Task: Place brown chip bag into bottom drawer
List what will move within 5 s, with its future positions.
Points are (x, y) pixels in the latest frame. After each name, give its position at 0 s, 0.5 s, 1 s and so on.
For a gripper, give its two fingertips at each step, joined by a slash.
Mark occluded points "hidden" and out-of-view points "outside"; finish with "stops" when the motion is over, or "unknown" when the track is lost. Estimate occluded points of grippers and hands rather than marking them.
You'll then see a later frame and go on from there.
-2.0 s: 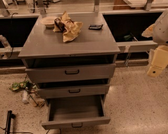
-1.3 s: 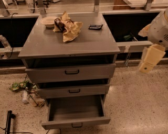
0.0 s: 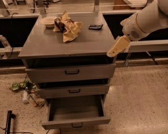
brown chip bag: (68, 27) (68, 27) (68, 27) (68, 27) (68, 27) (68, 27) (68, 27) (67, 26) (69, 24) (70, 30) (70, 38)
robot gripper: (110, 56)/(108, 54) (99, 50)/(97, 47) (82, 44)/(80, 42) (76, 42)/(75, 40) (74, 41)/(73, 38) (70, 39)/(70, 35) (69, 36)/(68, 31) (68, 34)/(67, 31) (69, 31)/(69, 29) (73, 36)/(72, 34) (73, 44)/(73, 42)

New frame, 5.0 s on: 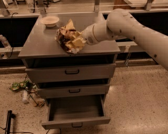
brown chip bag: (70, 38) (68, 49) (67, 52) (69, 62) (72, 85) (76, 99) (77, 104) (78, 106) (79, 107) stops
robot gripper: (73, 44)/(73, 42) (73, 59)/(72, 57) (72, 64)/(72, 62) (73, 73)/(73, 71) (75, 88)/(75, 86) (77, 100)/(77, 98) (78, 104)/(77, 102) (79, 107)/(78, 105) (80, 109)/(79, 107) stops

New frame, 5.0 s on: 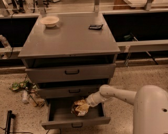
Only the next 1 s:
robot gripper: (81, 109)/(80, 107) (79, 108)/(78, 107) (76, 109)/(75, 107)

